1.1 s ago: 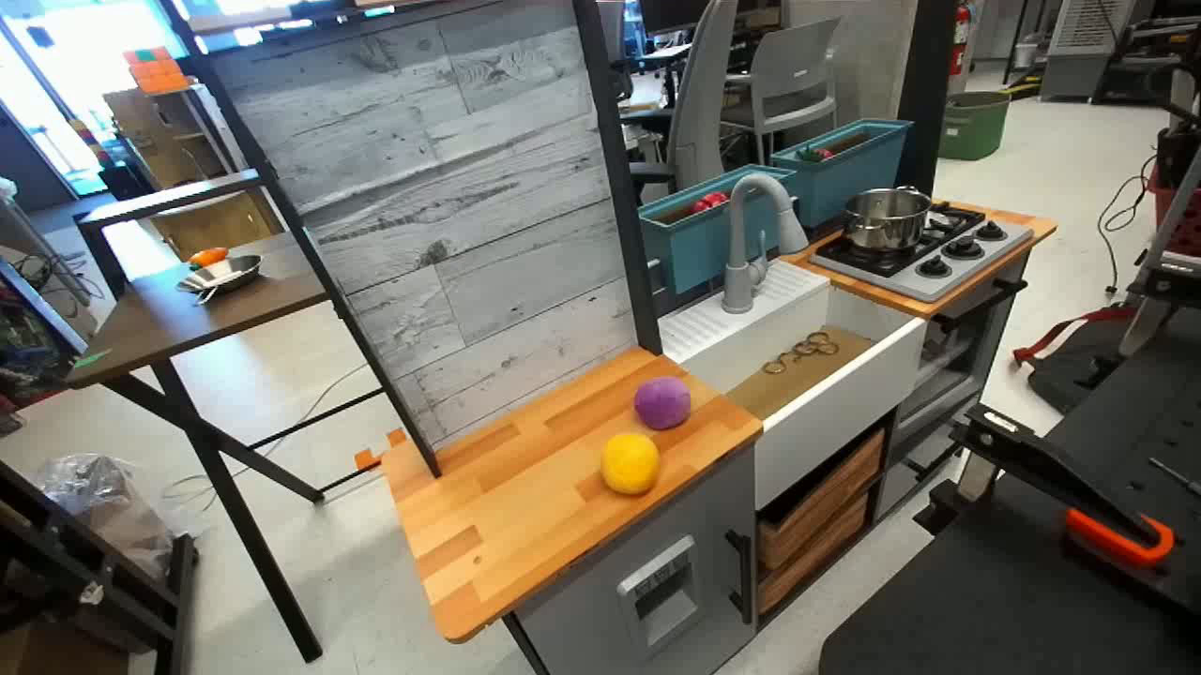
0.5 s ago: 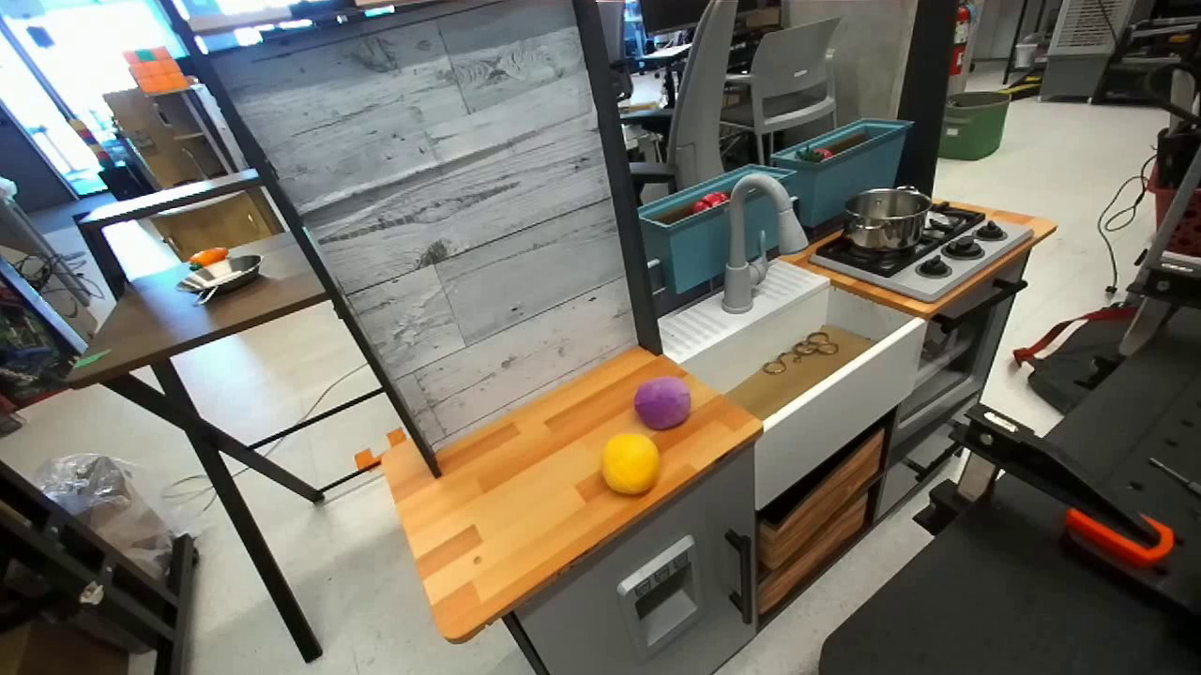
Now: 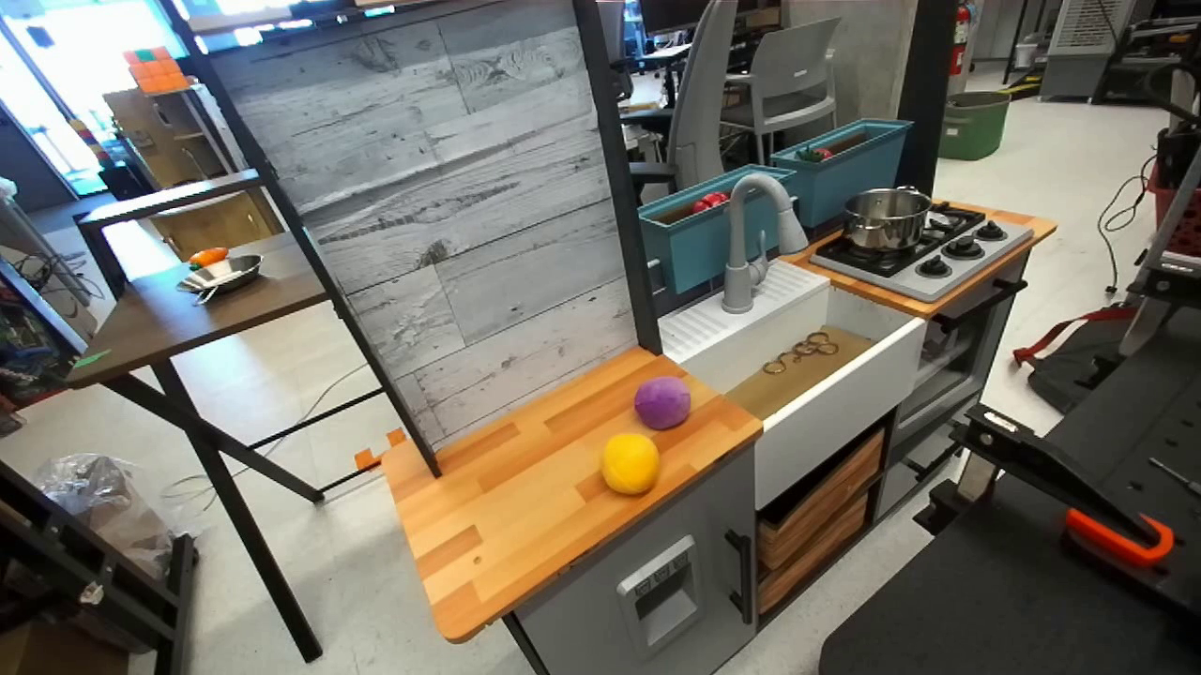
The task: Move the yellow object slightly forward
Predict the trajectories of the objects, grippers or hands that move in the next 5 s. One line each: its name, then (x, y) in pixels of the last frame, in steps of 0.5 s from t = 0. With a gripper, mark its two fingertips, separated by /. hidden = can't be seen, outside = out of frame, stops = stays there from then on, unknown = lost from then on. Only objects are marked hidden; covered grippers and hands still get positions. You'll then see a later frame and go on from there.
yellow plush ball: (631, 463) (631, 463) (631, 463) (631, 463) (631, 463) (631, 463) (631, 462) (631, 459) (621, 446) (586, 410) (571, 407)
gripper: outside outside (907, 115)/(855, 188) (727, 284)/(654, 347) (655, 386)/(585, 439) (637, 431)/(567, 475) (643, 445)/(575, 489) (670, 458)/(637, 484) (643, 451)/(627, 463) (607, 413)/(591, 423) (585, 407)/(569, 417)

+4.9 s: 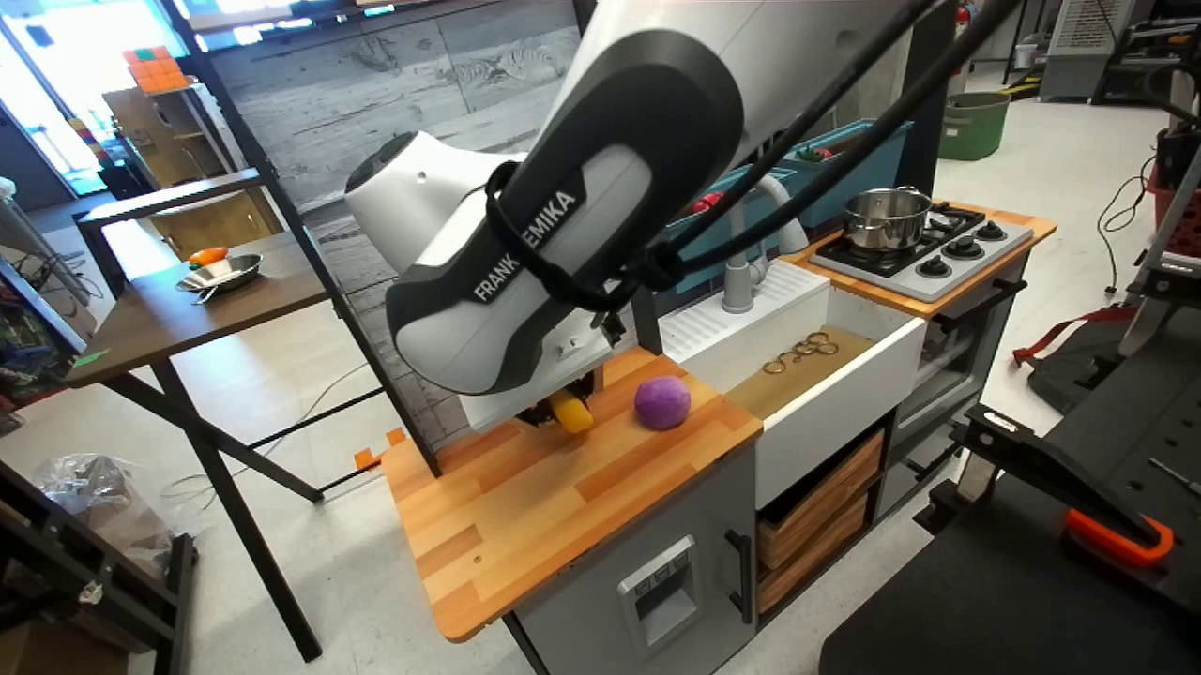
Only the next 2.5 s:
gripper: (588, 411)/(573, 420) (602, 395)/(564, 419) (621, 389)/(564, 427) (572, 358)/(511, 396) (529, 367)/(453, 400) (499, 360)/(404, 383)

